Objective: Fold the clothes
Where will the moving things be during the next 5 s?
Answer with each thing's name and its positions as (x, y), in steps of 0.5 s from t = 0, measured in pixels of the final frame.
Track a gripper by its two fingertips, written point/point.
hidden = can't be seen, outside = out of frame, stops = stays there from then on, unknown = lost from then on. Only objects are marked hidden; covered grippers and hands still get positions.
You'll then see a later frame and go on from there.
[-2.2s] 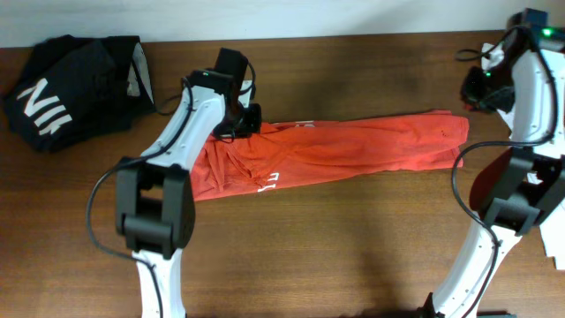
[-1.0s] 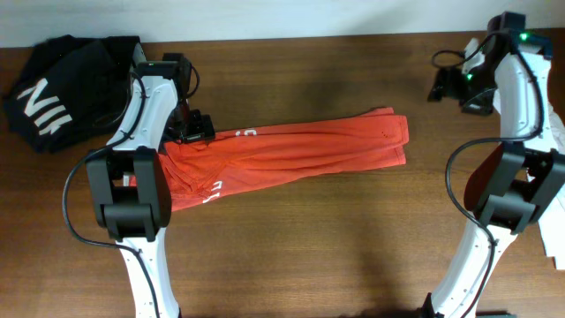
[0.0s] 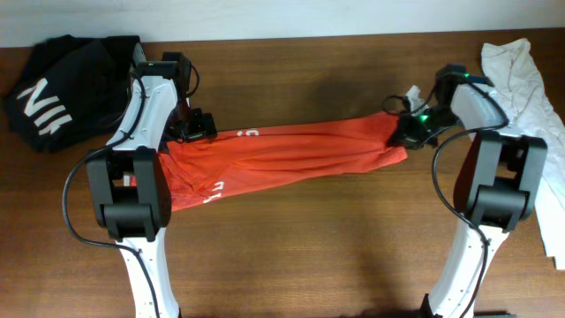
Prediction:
red t-shirt with white lettering: (267, 157) (296, 158) (275, 163) (273, 163) (273, 163) (273, 163) (266, 162) (260, 161) (255, 161) (251, 160) (240, 157)
robot's left gripper: (171, 152)/(208, 142) (213, 150)/(250, 140) (214, 148)/(250, 136) (214, 148)/(250, 136) (214, 148)/(250, 136) (214, 148)/(250, 136) (214, 147)/(250, 135) (195, 138)/(234, 129) (143, 170)/(174, 152) (190, 166)/(211, 155) (162, 135)/(163, 135)
robot's right gripper: (388, 144)/(389, 144) (413, 134)/(413, 135) (338, 146)/(339, 146) (304, 153)/(319, 150) (319, 147)/(334, 145) (298, 142)/(305, 141) (303, 149)/(305, 148) (380, 101)/(419, 107) (440, 105)/(479, 120) stops

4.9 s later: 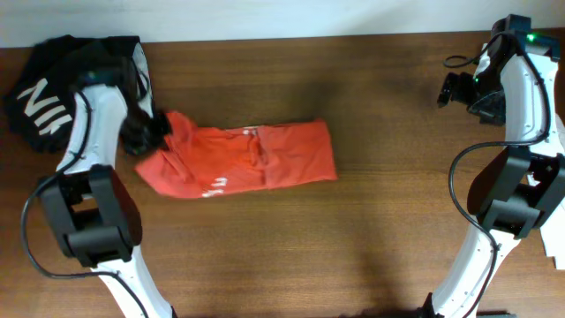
red t-shirt with white lettering: (235, 157) (263, 154) (265, 150) stops
robot's left gripper: (169, 154)/(169, 154) (267, 131)/(267, 131) (284, 138)/(319, 145) (194, 130)/(233, 120) (237, 135)/(257, 129) (277, 118)/(288, 117) (285, 104)/(323, 105) (246, 144)/(286, 145) (268, 154)/(275, 154) (302, 166)/(303, 166) (293, 141)/(314, 146)

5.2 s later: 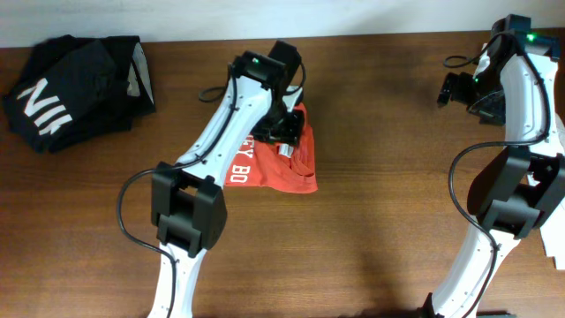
red t-shirt with white lettering: (268, 150) (268, 150) (268, 150) (269, 150) (272, 150) (282, 146) (283, 144) stops
robot's left gripper: (279, 143)/(300, 146) (305, 156)/(309, 156) (304, 156)/(312, 157) (289, 148)/(301, 148) (301, 146)/(301, 146) (324, 127)/(328, 128) (287, 122)/(313, 127) (293, 119)/(304, 121) (297, 119)/(297, 119) (313, 100)/(314, 100) (290, 120)/(307, 123)

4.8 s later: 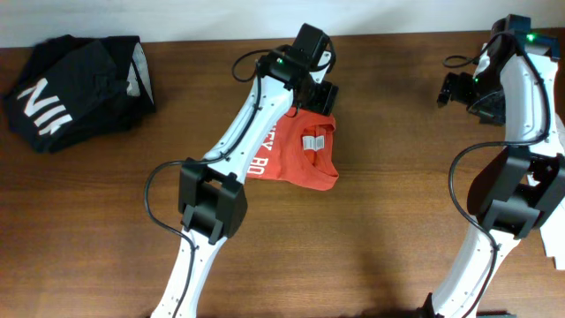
red t-shirt with white lettering: (286, 146) (295, 146) (308, 149) (308, 149) (310, 150) (301, 138) (247, 101) (157, 57) (112, 63) (87, 63) (90, 79)
robot's left gripper: (304, 98)/(331, 106) (319, 145)/(333, 148) (292, 105)/(333, 112) (208, 124)/(237, 115) (239, 136)/(262, 127) (285, 138)/(287, 138) (203, 74)/(205, 74) (134, 42)/(139, 41) (80, 45)/(86, 43) (33, 59)/(39, 56) (17, 81)/(43, 67)

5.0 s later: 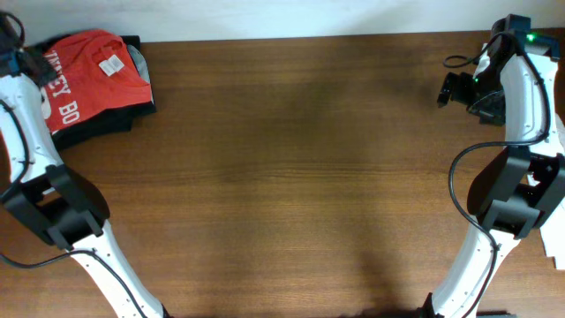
robot's left gripper: (17, 81)/(43, 67) (65, 78)/(85, 67) (34, 42)/(75, 21) (84, 121)/(133, 107) (188, 214)/(228, 213) (208, 167)/(244, 193) (168, 187)/(215, 205) (163, 196)/(210, 211) stops
robot's right gripper: (440, 105)/(479, 121) (440, 105)/(479, 121) (440, 105)/(479, 121) (440, 106)/(479, 121) (440, 105)/(479, 121) (440, 105)/(479, 121) (440, 106)/(479, 121) (440, 105)/(479, 121) (440, 105)/(479, 121) (431, 91)/(472, 104) (450, 65)/(506, 75)

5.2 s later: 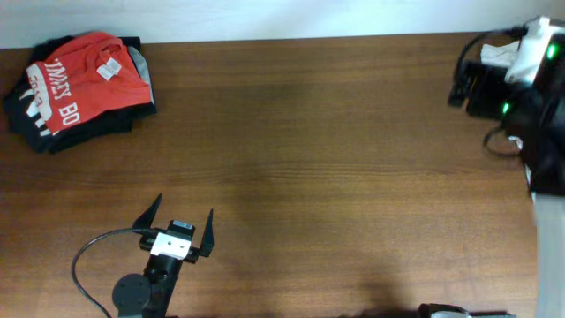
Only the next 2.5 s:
robot's right gripper: (455, 73)/(513, 82) (398, 181)/(445, 178) (393, 192)/(438, 190) stops

